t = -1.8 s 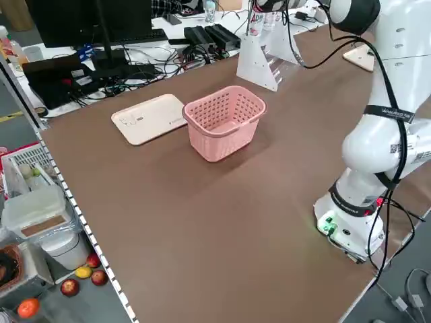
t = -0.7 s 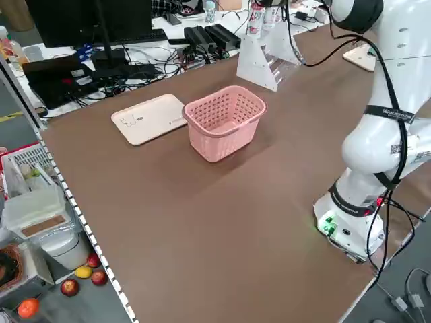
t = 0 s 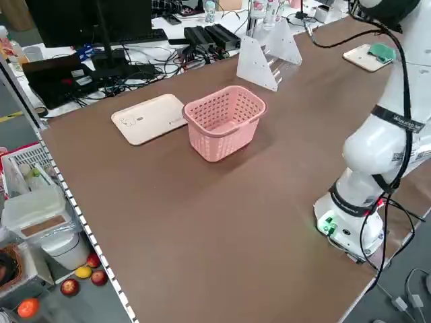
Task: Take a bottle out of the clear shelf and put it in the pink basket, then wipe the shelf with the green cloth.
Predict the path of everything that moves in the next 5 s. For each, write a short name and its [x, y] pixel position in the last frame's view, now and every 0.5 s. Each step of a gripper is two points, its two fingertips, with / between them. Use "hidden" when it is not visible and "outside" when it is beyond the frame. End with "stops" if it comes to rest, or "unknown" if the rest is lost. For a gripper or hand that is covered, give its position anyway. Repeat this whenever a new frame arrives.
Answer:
white bottle with pink cap: [259, 1] [255, 22] [250, 43] [244, 60] [234, 71] [224, 82] [218, 95] [219, 111] [218, 119] stops
green cloth: [383, 52] [383, 52] [383, 52] [383, 52] [383, 52] [383, 52] [383, 52] [383, 52] [383, 52] [379, 49] [372, 40]
robot's left gripper: outside outside [256, 10]/[245, 10] [240, 42]/[229, 42] [229, 54]/[216, 53] [226, 61]/[213, 60] [227, 70]/[215, 69] [226, 94]/[215, 92] [226, 101]/[215, 99] [225, 104]/[215, 102] [224, 106]/[214, 103]
robot's right gripper: outside outside outside [387, 5]/[391, 4] [385, 28]/[390, 26] [381, 38]/[384, 36] [380, 45]/[383, 42] [377, 49]/[381, 45] [376, 51]/[378, 49] [376, 50]/[376, 50] [369, 49]/[369, 49]

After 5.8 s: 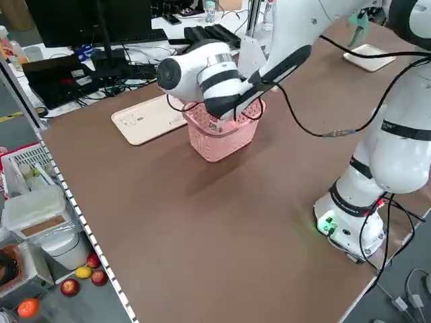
green cloth: [359, 26] [350, 16] [342, 8] [333, 10] [325, 11] [317, 12] [310, 13] stops
robot's left gripper: [226, 99]/[203, 92] [221, 59]/[196, 56] [226, 33]/[200, 32] [233, 10]/[209, 12] outside/[220, 1] outside/[232, 3] outside/[230, 5] [250, 2]/[232, 8] [256, 3]/[238, 8] [264, 3]/[246, 8] outside/[232, 4]
robot's right gripper: [358, 18]/[359, 18] [354, 7]/[355, 7] outside outside outside [314, 3]/[314, 3] outside stops

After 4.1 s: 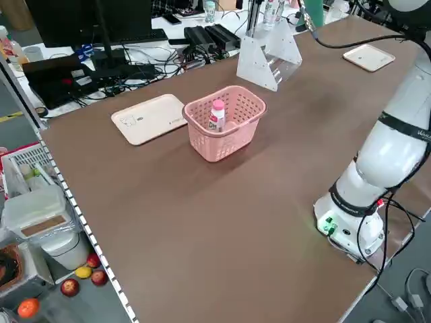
green cloth: [310, 11] [311, 11] [310, 12] [302, 12] [294, 13] [290, 17] [287, 22] [287, 22] [286, 28] stops
robot's right gripper: outside outside outside [300, 2]/[300, 2] outside [290, 9]/[290, 9] [287, 10]/[287, 10] [287, 9]/[287, 9] [285, 20]/[285, 20] [286, 19]/[286, 19] [286, 16]/[286, 16]

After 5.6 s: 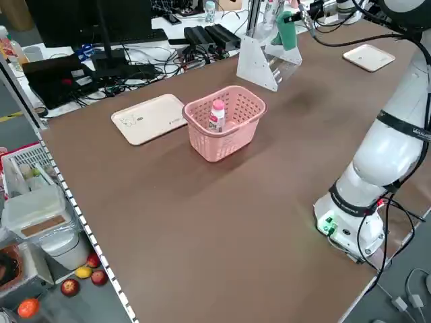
green cloth: [286, 31] [284, 31] [282, 30] [281, 31] [279, 32] [278, 31] [280, 27] [281, 23] [284, 27] [280, 30] [278, 32]
robot's right gripper: [285, 21]/[285, 21] [283, 17]/[283, 17] [283, 12]/[282, 12] [280, 22]/[280, 22] [279, 21]/[279, 21] [278, 21]/[278, 21] [278, 24]/[278, 24] [280, 11]/[280, 10] [281, 17]/[281, 17] [279, 19]/[279, 19] [277, 25]/[277, 25]

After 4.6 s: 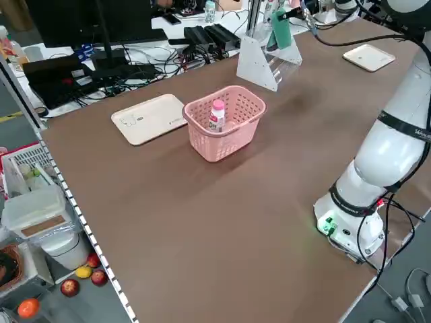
green cloth: [279, 30] [278, 32] [276, 35] [281, 33] [288, 33] [294, 33] [301, 36] [308, 47] [302, 54] [296, 55] [292, 54]
robot's right gripper: [279, 19]/[279, 19] [277, 28]/[277, 28] [276, 24]/[276, 24] [280, 24]/[280, 24] [286, 19]/[286, 19] [287, 21]/[287, 21] [300, 25]/[300, 24] [306, 37]/[306, 37] [299, 47]/[299, 48] [292, 40]/[292, 41] [288, 47]/[288, 48]

